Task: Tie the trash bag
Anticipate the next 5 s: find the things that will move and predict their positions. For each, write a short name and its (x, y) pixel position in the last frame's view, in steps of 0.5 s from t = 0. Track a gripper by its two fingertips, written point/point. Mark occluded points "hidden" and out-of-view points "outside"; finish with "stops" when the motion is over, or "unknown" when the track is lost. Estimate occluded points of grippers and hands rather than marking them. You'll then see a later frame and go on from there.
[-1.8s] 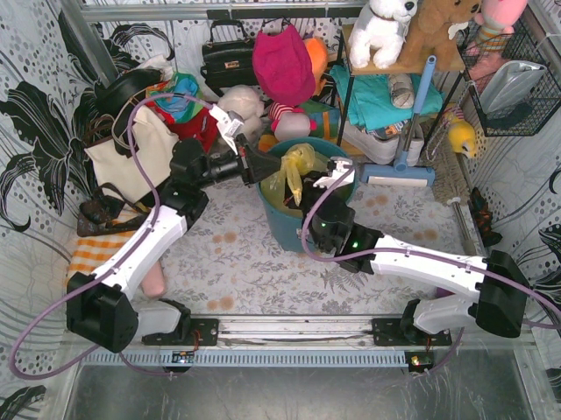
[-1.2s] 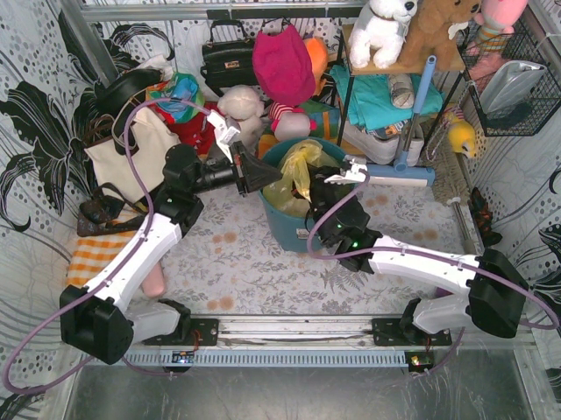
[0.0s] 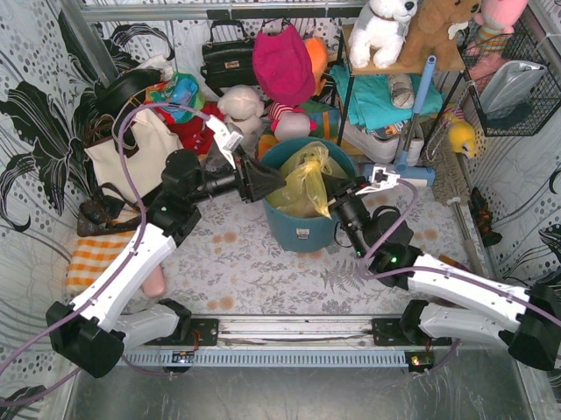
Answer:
yellow plastic trash bag: (304, 180) (302, 181) (304, 178) (306, 175) (308, 172) (308, 168) (306, 164) (305, 160) (309, 146) (308, 144) (297, 154)
robot's left gripper: (283, 174)/(288, 182) (286, 135)/(293, 150) (313, 154)/(315, 185) (321, 155)/(326, 174) (340, 162)/(340, 163) (352, 160)/(352, 160) (372, 147)/(372, 147) (380, 136)/(380, 136) (412, 120)/(412, 120) (412, 111)/(412, 111) (368, 132)/(368, 132)
robot's right gripper: (310, 170)/(310, 170) (324, 152)/(324, 152) (327, 151)/(327, 151) (328, 149)/(328, 149) (319, 104)/(319, 104) (288, 65)/(288, 65) (276, 68)/(276, 68) (274, 60)/(274, 60) (269, 46)/(269, 46) (266, 44)/(266, 44) (258, 68)/(258, 68)

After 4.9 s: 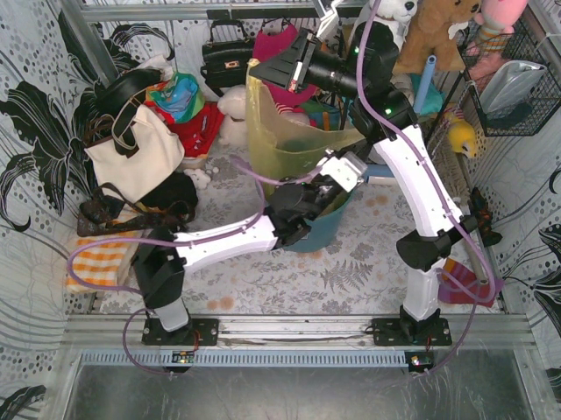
yellow plastic trash bag: (297, 153) (296, 158) (303, 165) (307, 167) (309, 167) (309, 167) (308, 168) (308, 169) (307, 170) (307, 170) (307, 164)
robot's left gripper: (378, 131)/(378, 131) (345, 129)/(345, 129) (346, 131)/(346, 131) (334, 122)/(355, 143) (264, 77)/(291, 100) (284, 84)/(292, 106) (286, 89)/(283, 111) (292, 101)/(289, 111) (292, 106)/(292, 106) stops
robot's right gripper: (253, 68)/(253, 68) (265, 73)/(265, 73) (298, 108)/(298, 108) (303, 93)/(303, 93) (297, 80)/(297, 80) (292, 88)/(292, 88) (290, 92)/(290, 92) (287, 94)/(287, 94) (293, 99)/(305, 89) (348, 122)/(370, 111) (353, 128)/(364, 125)

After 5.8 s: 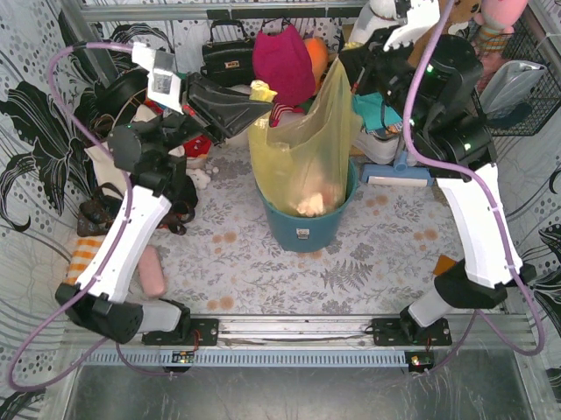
yellow plastic trash bag: (305, 151) (304, 167) (302, 170) (303, 168) (305, 164) (307, 161) (307, 161) (308, 160) (308, 160) (310, 163) (311, 164)
robot's left gripper: (269, 102)/(269, 102) (271, 108)/(271, 108) (261, 100)/(271, 110) (291, 62)/(303, 80) (333, 106)/(349, 117) (344, 96)/(365, 106) (346, 93)/(368, 104) (334, 98)/(356, 113) (335, 101)/(357, 118) (342, 82)/(369, 101) (355, 89)/(357, 90)
robot's right gripper: (344, 52)/(344, 52) (344, 79)/(344, 79) (345, 87)/(354, 85) (352, 79)/(366, 77) (356, 88)/(364, 87) (361, 78)/(361, 78) (357, 83)/(357, 83) (352, 77)/(373, 73) (353, 80)/(353, 80) (355, 84)/(355, 84) (350, 87)/(350, 87)

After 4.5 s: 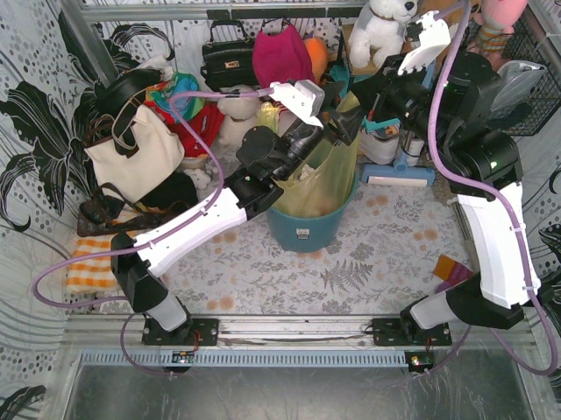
yellow plastic trash bag: (310, 164) (311, 164) (312, 165) (312, 165) (312, 165) (312, 164) (311, 163) (312, 163) (312, 163) (311, 167) (306, 175)
robot's left gripper: (343, 82)/(369, 100) (356, 89)/(356, 90) (363, 101)/(363, 101) (363, 101)/(363, 101) (363, 101)/(363, 101) (357, 96)/(369, 108) (362, 91)/(366, 95) (360, 90)/(368, 98) (363, 99)/(363, 99) (364, 111)/(364, 111) (358, 133)/(358, 133)
robot's right gripper: (355, 85)/(355, 85) (350, 87)/(350, 87) (360, 83)/(374, 80) (359, 99)/(371, 97) (361, 97)/(361, 97) (364, 93)/(364, 93) (364, 91)/(364, 91) (364, 91)/(364, 91) (364, 92)/(364, 92) (358, 93)/(368, 90) (318, 94)/(339, 84)

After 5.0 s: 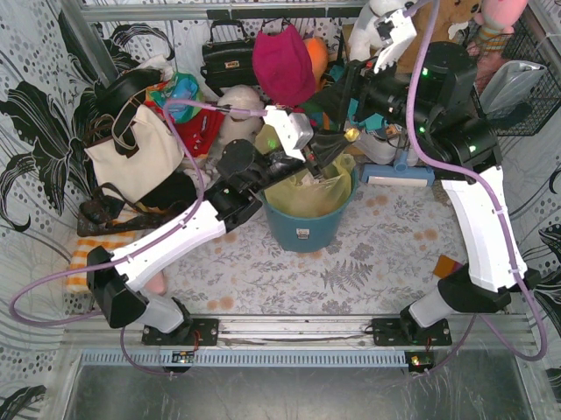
robot's left gripper: (357, 134)/(357, 134) (348, 151)/(348, 151) (347, 155)/(347, 155) (348, 156)/(348, 156) (348, 156)/(348, 156) (348, 156)/(348, 156) (344, 141)/(344, 141) (341, 132)/(341, 132) (334, 133)/(334, 133) (327, 131)/(327, 131) (325, 129)/(325, 129)
robot's right gripper: (315, 94)/(337, 84) (290, 109)/(305, 92) (284, 112)/(296, 95) (279, 115)/(290, 100) (276, 117)/(285, 102) (279, 111)/(279, 110) (287, 85)/(287, 85) (318, 99)/(318, 99) (330, 128)/(330, 128) (332, 143)/(332, 143) (325, 164)/(325, 164)

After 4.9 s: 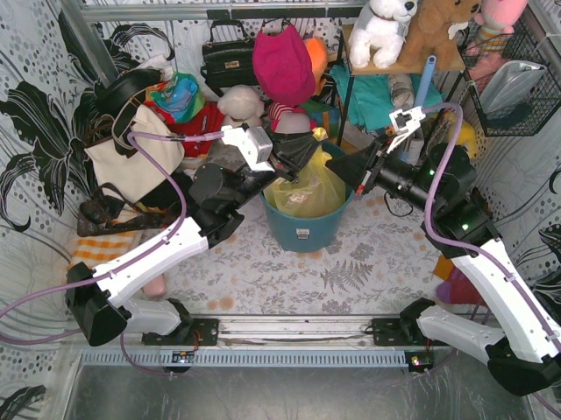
robot's left gripper: (325, 130)/(325, 130) (328, 130)/(328, 130) (330, 130)/(330, 130) (332, 131)/(332, 131) (336, 137)/(336, 137) (335, 145)/(335, 145) (322, 140)/(330, 153) (276, 127)/(294, 136) (274, 148)/(289, 152) (291, 163)/(291, 163) (285, 170)/(285, 170)
robot's right gripper: (327, 161)/(327, 161) (322, 177)/(322, 177) (307, 188)/(307, 188) (302, 179)/(302, 179) (294, 181)/(294, 181) (297, 171)/(297, 171) (300, 167)/(300, 167) (308, 167)/(308, 167) (292, 172)/(292, 172) (281, 174)/(281, 174) (290, 159)/(290, 159)

